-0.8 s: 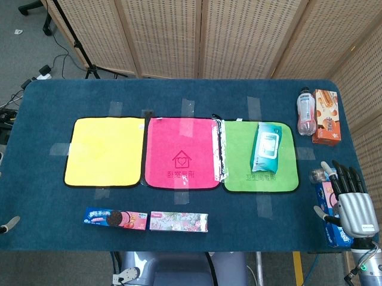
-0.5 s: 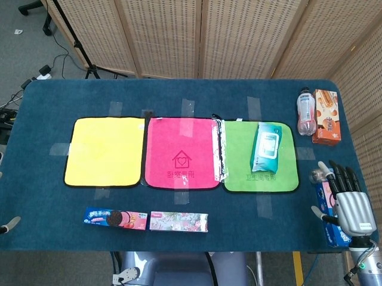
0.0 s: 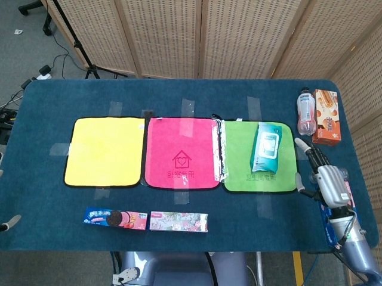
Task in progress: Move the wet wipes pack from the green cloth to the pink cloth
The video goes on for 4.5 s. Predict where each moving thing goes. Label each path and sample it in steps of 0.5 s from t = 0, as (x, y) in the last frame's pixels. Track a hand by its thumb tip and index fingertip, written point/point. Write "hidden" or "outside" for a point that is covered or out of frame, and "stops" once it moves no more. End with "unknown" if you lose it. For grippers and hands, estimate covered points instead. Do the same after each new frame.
teal wet wipes pack: (266, 148) (266, 148) (266, 148) (264, 148) (251, 150) (220, 153) (198, 154) (180, 155) (171, 157) (173, 157)
left robot hand: (20, 216)/(2, 171) (24, 213)/(10, 169) (25, 213)/(12, 168) (27, 212)/(14, 168) (27, 213)/(15, 168) (26, 213)/(14, 168) (26, 212)/(14, 168) (27, 212)/(16, 167) stops
right robot hand: (297, 174)/(296, 139) (297, 148)/(282, 132) (293, 149)/(280, 135) (286, 149)/(275, 138) (263, 151)/(253, 141) (231, 153)/(222, 144) (207, 154)/(199, 145) (186, 156)/(180, 146) (177, 154)/(169, 139) (199, 157)/(196, 111)

